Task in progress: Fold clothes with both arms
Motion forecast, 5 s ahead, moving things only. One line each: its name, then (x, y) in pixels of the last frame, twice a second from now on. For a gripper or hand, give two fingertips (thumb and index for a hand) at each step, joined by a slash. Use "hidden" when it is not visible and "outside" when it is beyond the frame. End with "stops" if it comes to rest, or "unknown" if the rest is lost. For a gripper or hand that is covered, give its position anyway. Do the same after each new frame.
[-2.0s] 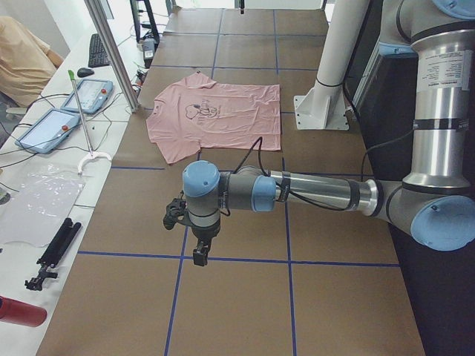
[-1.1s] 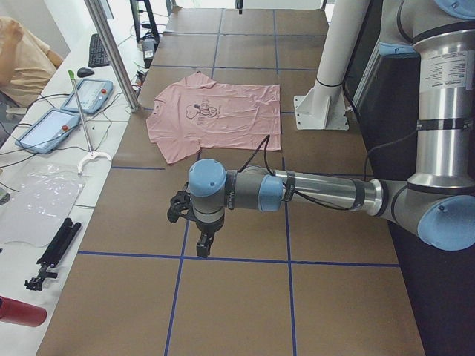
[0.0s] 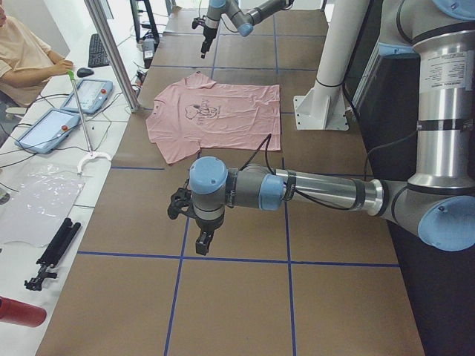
robot's right gripper: (202, 59)/(206, 53) (192, 72)/(198, 65) (193, 73)/(197, 68) (193, 74)/(197, 69) (194, 74)/(198, 69) (194, 74)/(198, 70) (194, 75)/(198, 70) (197, 74)/(198, 73) (196, 76)/(197, 76) (191, 85)/(191, 84) (186, 89)/(187, 88)

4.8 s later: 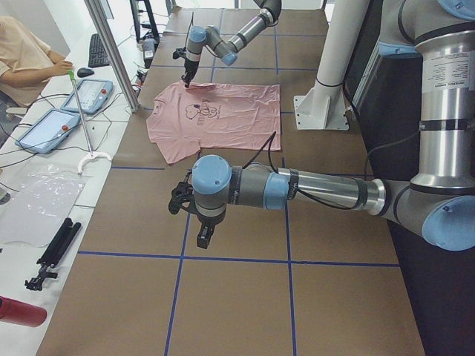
human hand on the left: (70, 63)/(73, 67) (70, 63)/(73, 67) (70, 63)/(73, 67) (70, 63)/(73, 67) (70, 63)/(73, 67) (70, 63)/(73, 67) (70, 63)/(73, 67) (70, 63)/(73, 67) (70, 63)/(73, 67) (70, 63)/(73, 67) (61, 57)/(64, 60)
robot's left gripper: (206, 242)/(216, 216) (204, 239)/(214, 213) (200, 213)/(210, 187) (185, 179)/(190, 157) (168, 170)/(174, 152) (165, 168)/(171, 152) (168, 167)/(173, 154) (170, 161)/(170, 159) (168, 152)/(168, 152) (180, 133)/(180, 132) (180, 125)/(180, 125)
robot's right gripper: (187, 88)/(187, 88) (184, 88)/(188, 85) (199, 79)/(206, 75) (218, 70)/(224, 68) (225, 68)/(231, 65) stops

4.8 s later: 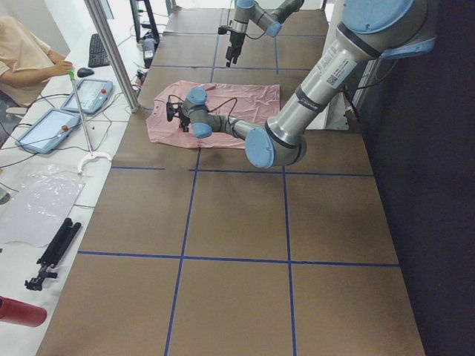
human hand on the left: (70, 63)/(73, 67) (43, 47)/(46, 46) (16, 30)/(18, 24) (1, 21)/(4, 13) (1, 22)/(5, 14) (1, 22)/(6, 14) (6, 24)/(8, 17) (10, 26)/(11, 19) (13, 46)/(15, 43) (15, 67)/(20, 69) (18, 86)/(23, 91)
robot's left gripper: (181, 127)/(181, 127) (178, 124)/(178, 124) (179, 125)/(179, 120) (197, 121)/(196, 109) (208, 126)/(208, 114) (211, 127)/(209, 114) (211, 126)/(209, 114) (211, 127)/(209, 114) (222, 130)/(219, 116) (248, 135)/(243, 121) (267, 147)/(260, 135)
robot's right gripper: (228, 67)/(234, 64) (228, 68)/(234, 65) (228, 69)/(234, 66) (243, 78)/(251, 74) (264, 86)/(272, 82) (274, 88)/(281, 83) (275, 88)/(282, 83) (277, 87)/(279, 87) stops

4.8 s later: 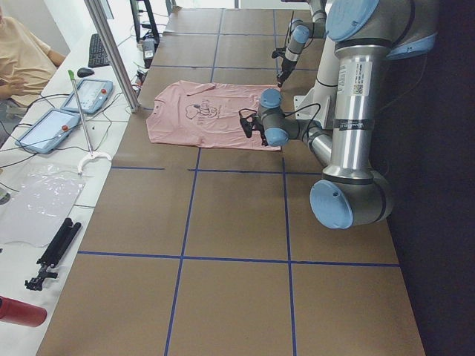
pink t-shirt: (215, 116) (215, 116) (215, 116) (215, 116) (215, 116) (217, 115) (218, 114) (220, 114) (211, 113) (200, 113) (196, 114)
human hand on the left: (17, 82)/(23, 86) (19, 95)/(23, 100) (21, 108)/(22, 113) (22, 115)/(22, 121) stops
robot's left gripper: (262, 144)/(255, 130) (273, 152)/(265, 140) (276, 152)/(269, 142) (281, 154)/(275, 145) (281, 151)/(279, 148) (280, 146)/(280, 146) (287, 128)/(287, 127) (282, 122)/(282, 122) (233, 124)/(233, 124) (191, 131)/(191, 130) (173, 137)/(173, 137)
robot's right gripper: (279, 87)/(279, 87) (279, 85)/(279, 85) (278, 85)/(278, 85) (277, 84)/(278, 84) (276, 84)/(276, 84) (276, 84)/(276, 84) (280, 75)/(280, 75) (273, 66)/(273, 66) (234, 68)/(234, 68) (200, 67)/(200, 67) (184, 75)/(184, 75)

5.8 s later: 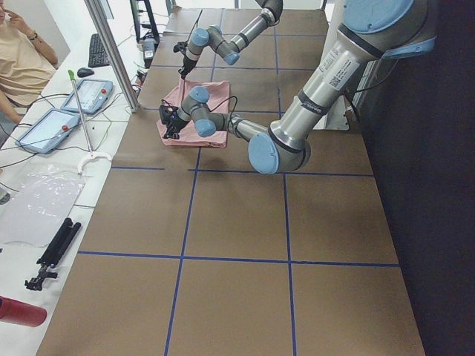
pink t-shirt: (194, 115) (194, 115) (194, 115) (194, 116) (194, 116) (194, 116) (194, 116) (194, 116) (201, 114) (223, 109) (246, 104)
robot's left gripper: (166, 139)/(166, 138) (167, 145)/(167, 145) (167, 146)/(167, 144) (172, 143)/(172, 138) (176, 140)/(175, 135) (176, 141)/(175, 136) (170, 142)/(169, 137) (170, 138)/(169, 133) (171, 135)/(170, 129) (172, 132)/(170, 126) (182, 130)/(180, 125)
robot's right gripper: (183, 79)/(183, 79) (183, 80)/(183, 80) (180, 82)/(183, 80) (187, 79)/(195, 74) (214, 76)/(222, 72) (222, 81)/(229, 78) (221, 84)/(228, 81) (221, 87)/(228, 84) (222, 86)/(224, 86) (234, 79)/(234, 79) (283, 81)/(283, 81)

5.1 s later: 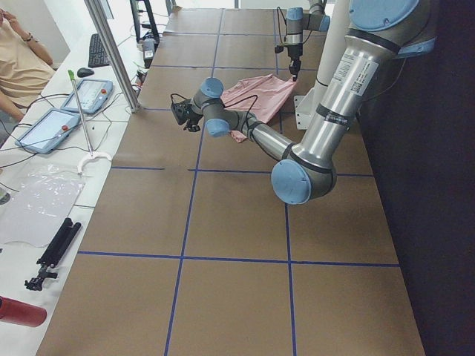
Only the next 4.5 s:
pink t-shirt: (251, 102) (257, 103) (264, 103) stops
human hand on the right: (7, 16)/(2, 11) (7, 16)/(3, 11) (7, 16)/(3, 12) (18, 20)/(16, 13) (20, 21)/(19, 13) (14, 20)/(11, 13) (8, 19)/(3, 13) (6, 19)/(1, 13) (5, 19)/(1, 14) (5, 23)/(0, 19)
robot's left gripper: (185, 130)/(183, 124) (204, 122)/(201, 116) (224, 117)/(220, 110) (253, 123)/(248, 116) (263, 132)/(258, 126) (263, 138)/(258, 132) (260, 138)/(256, 133) (259, 139)/(256, 135) (256, 136)/(256, 136) (247, 135)/(247, 135)
robot's right gripper: (293, 81)/(293, 81) (304, 76)/(305, 74) (284, 70)/(290, 66) (252, 57)/(260, 56) (249, 55)/(257, 54) stops

